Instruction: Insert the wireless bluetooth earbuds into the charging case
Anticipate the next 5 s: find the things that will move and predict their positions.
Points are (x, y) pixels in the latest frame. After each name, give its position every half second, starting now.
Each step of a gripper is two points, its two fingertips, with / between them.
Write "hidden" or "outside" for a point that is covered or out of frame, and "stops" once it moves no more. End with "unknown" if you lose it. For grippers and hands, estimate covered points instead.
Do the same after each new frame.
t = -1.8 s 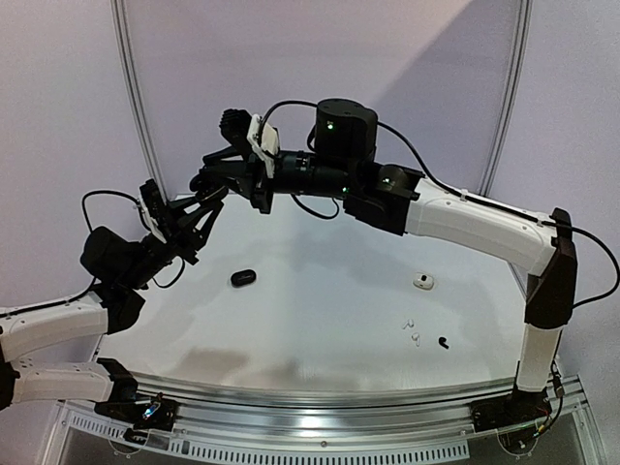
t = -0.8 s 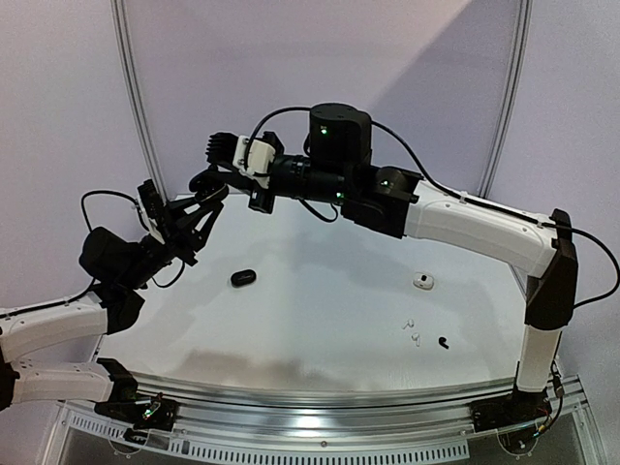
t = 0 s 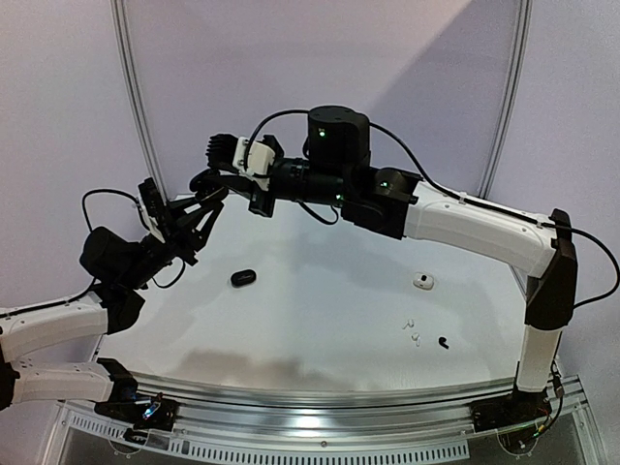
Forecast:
open black charging case: (209, 187) (210, 187) (210, 187) (208, 186) (206, 185) (206, 185) (206, 185) (205, 185) (205, 183) (204, 179) (200, 176)
robot's right gripper: (207, 178)/(209, 169) (209, 180)/(211, 171) (210, 179)/(213, 170) (207, 175)/(210, 166) (206, 175)/(209, 166) (206, 175)/(210, 165) (206, 175)/(210, 165) (206, 179)/(210, 167) (205, 178)/(212, 160) (203, 176)/(214, 153) (238, 84)/(259, 70)

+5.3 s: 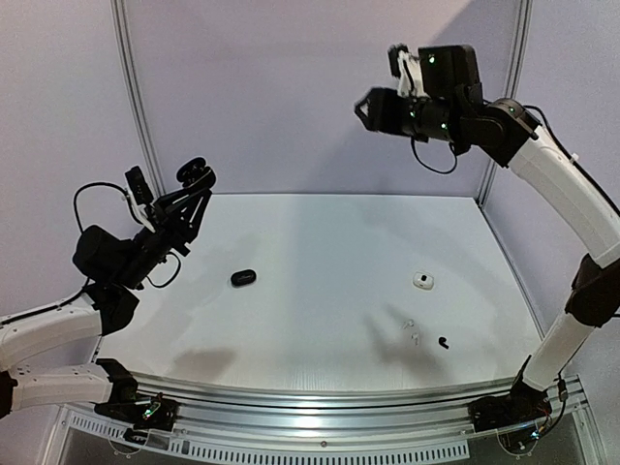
open black charging case: (197, 174) (186, 175) (178, 177) (179, 177) (181, 178) stops
black earbud: (444, 342) (444, 342) (444, 342) (444, 342) (445, 342) (439, 347) (436, 345) (437, 345) (437, 345) (435, 344) (410, 323)
robot's left gripper: (204, 185)/(208, 190) (191, 186)/(195, 190) (187, 187)/(191, 192) (188, 188)/(192, 193) (189, 188)/(193, 193) stops
robot's right gripper: (352, 110)/(374, 114) (417, 287)/(445, 283) (434, 335)/(456, 330) (439, 341)/(454, 338) (439, 343)/(449, 341) (432, 349)/(442, 350) (431, 341)/(442, 343) (433, 339)/(443, 340) (432, 341)/(442, 341) (433, 342)/(439, 342) (425, 324)/(431, 324)

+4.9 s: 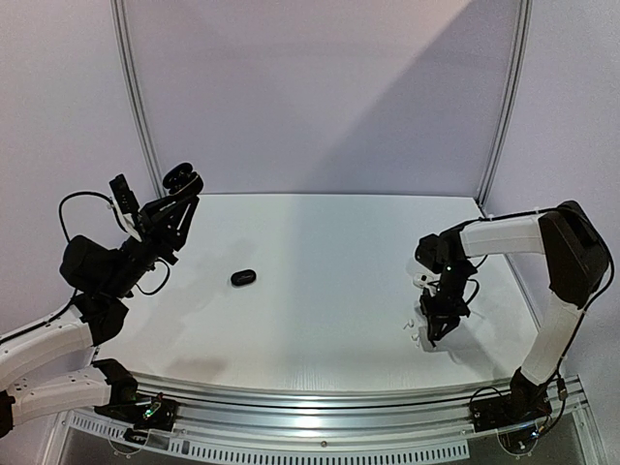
open black charging case: (183, 180) (188, 181) (194, 182) (198, 182) (198, 182) (198, 182) (199, 183) (201, 185) stops
black earbud: (432, 341) (348, 273) (264, 205) (200, 157) (197, 171) (195, 182) hidden hidden hidden hidden hidden
robot's left gripper: (191, 191)/(195, 196) (198, 194)/(202, 198) (204, 193)/(209, 198) (204, 190)/(210, 196) (204, 190)/(210, 196) (204, 190)/(211, 196) (205, 191)/(211, 197) (207, 193)/(213, 199) stops
robot's right gripper: (429, 337)/(435, 337) (380, 224)/(386, 225) (253, 119)/(259, 118) (192, 148)/(197, 144) (184, 177)/(189, 172) (187, 181)/(192, 176) (188, 186)/(192, 180) (191, 187)/(196, 181) (190, 190)/(198, 181) (190, 191)/(198, 181) (188, 195)/(199, 183)

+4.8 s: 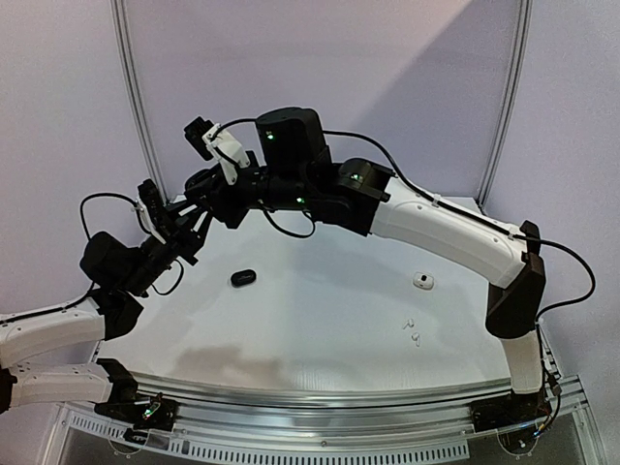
open black charging case: (203, 188) (204, 188) (207, 192) (207, 193) (202, 193) (191, 194) (191, 195) (193, 197) (196, 199) stops
black earbud: hidden hidden hidden (269, 337) (260, 351) (258, 351) (258, 351) (257, 351) (256, 351) (256, 351) hidden
robot's left gripper: (210, 196)/(216, 202) (210, 197)/(216, 202) (214, 201)/(219, 206) (215, 202)/(220, 207) (207, 203)/(212, 206) (195, 204)/(201, 206) (195, 206)/(201, 208) (197, 207)/(202, 209) (201, 209)/(206, 212) stops
robot's right gripper: (189, 194)/(199, 183) (187, 198)/(200, 183) (189, 195)/(205, 177) (189, 194)/(203, 177) (188, 137)/(207, 122) (244, 221)/(262, 213) (244, 320)/(258, 314) (262, 346)/(277, 338) (245, 332)/(262, 325) (239, 345)/(244, 342) (266, 355)/(267, 355)

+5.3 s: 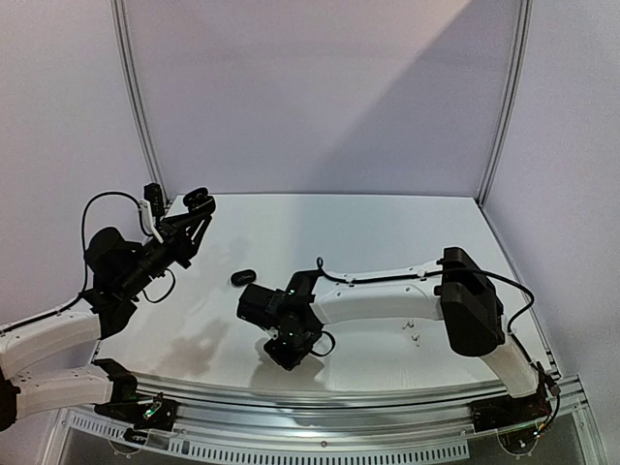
robot's right gripper: (290, 357)/(291, 356) (286, 345)/(300, 332) (281, 359)/(296, 343) (294, 370)/(303, 359) (298, 368)/(303, 363) (298, 369)/(302, 368) (302, 364)/(307, 366) (309, 352)/(316, 357) (315, 336)/(325, 339) (283, 330)/(289, 314) (303, 348)/(302, 334)

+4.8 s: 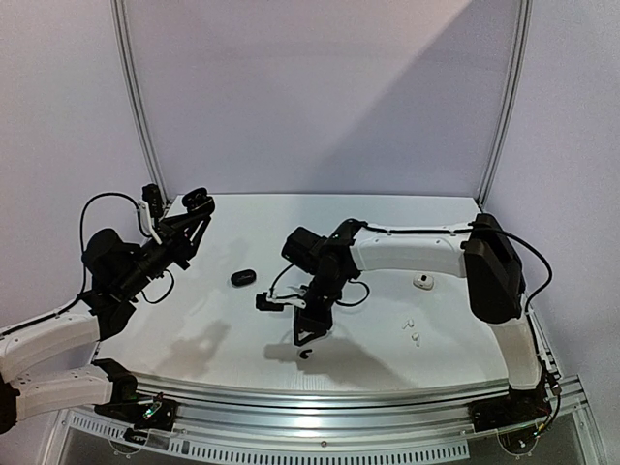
black earbud: (305, 355) (305, 354) (303, 352) hidden hidden hidden hidden hidden hidden hidden (357, 316)
robot's right gripper: (297, 344)/(298, 332) (306, 360)/(303, 345) (301, 356)/(299, 348) (312, 345)/(313, 340) (355, 314)/(360, 311) (382, 308)/(387, 307) (369, 308)/(374, 307) (360, 308)/(368, 307) (350, 310)/(360, 308) (341, 305)/(352, 302) (344, 282)/(365, 280)

